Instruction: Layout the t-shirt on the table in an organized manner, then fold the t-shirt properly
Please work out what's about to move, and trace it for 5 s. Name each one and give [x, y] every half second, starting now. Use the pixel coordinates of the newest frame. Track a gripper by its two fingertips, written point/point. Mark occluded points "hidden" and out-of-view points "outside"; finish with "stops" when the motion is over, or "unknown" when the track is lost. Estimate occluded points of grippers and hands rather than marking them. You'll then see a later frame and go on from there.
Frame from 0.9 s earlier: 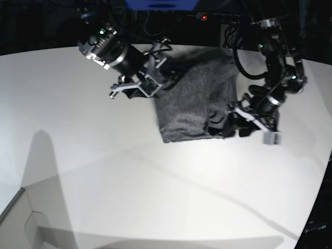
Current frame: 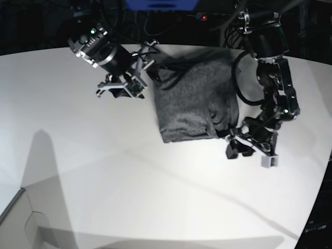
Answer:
dark grey t-shirt: [197, 99] [198, 99] [198, 99] [195, 99] [188, 101] [162, 103] [139, 108] [135, 112] stops
robot's left gripper: [241, 155]/[228, 156] [259, 127]/[247, 129] [247, 106]/[233, 108] [232, 102]/[208, 102] [214, 109]/[196, 111] [176, 119]/[174, 118] [133, 131]/[132, 128] [128, 130]/[128, 126] [128, 174]/[123, 153] [269, 152]/[267, 151] [308, 21]/[308, 21]
robot's right gripper: [159, 81]/[145, 94] [168, 89]/[167, 89] [159, 94]/[159, 94] [140, 89]/[137, 91] [117, 90]/[115, 91] [60, 91]/[57, 91] [35, 80]/[33, 80] [31, 72]/[28, 72] [32, 71]/[29, 71] [14, 45]/[13, 45] [39, 9]/[38, 9]

